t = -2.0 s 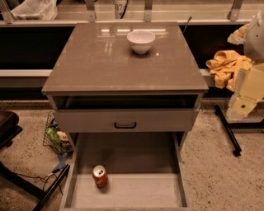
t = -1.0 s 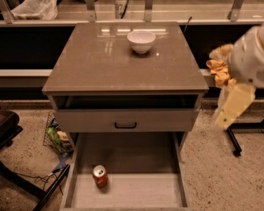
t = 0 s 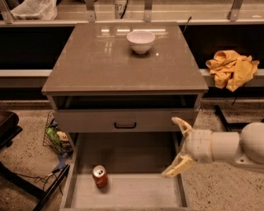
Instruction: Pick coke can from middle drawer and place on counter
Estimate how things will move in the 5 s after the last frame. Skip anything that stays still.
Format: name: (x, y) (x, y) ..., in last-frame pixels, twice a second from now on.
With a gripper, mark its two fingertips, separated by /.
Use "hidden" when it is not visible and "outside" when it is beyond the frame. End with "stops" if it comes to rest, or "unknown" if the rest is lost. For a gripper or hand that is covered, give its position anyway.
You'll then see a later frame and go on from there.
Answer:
red coke can: (100, 176) (100, 176) (100, 176) (100, 176) (100, 176) (100, 176) (100, 176) (100, 177) (99, 179) (98, 182) (98, 175)
robot gripper: (163, 175)/(173, 119) (157, 177)/(166, 122) (144, 181)/(153, 129) (129, 187)/(137, 138) (118, 191)/(126, 144) (110, 194)/(118, 149) (101, 198)/(109, 154) (96, 200)/(103, 159) (94, 196)/(99, 164) (92, 191)/(94, 170) (90, 182)/(93, 164)

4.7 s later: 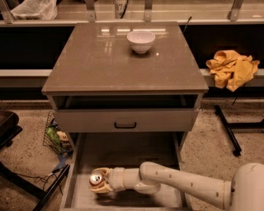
red coke can: (98, 183) (98, 172) (97, 161) (98, 147) (99, 121) (92, 100) (84, 84) (78, 74) (77, 68) (76, 58) (75, 55)
robot gripper: (91, 190)/(93, 171) (90, 178)/(93, 160) (89, 166)/(92, 149) (88, 151)/(93, 134) (87, 123)/(93, 107) (78, 101)/(86, 84) (69, 84)/(78, 67) (62, 75)/(72, 58) (61, 66)/(72, 51) (62, 54)/(72, 44) (61, 51)/(71, 42)

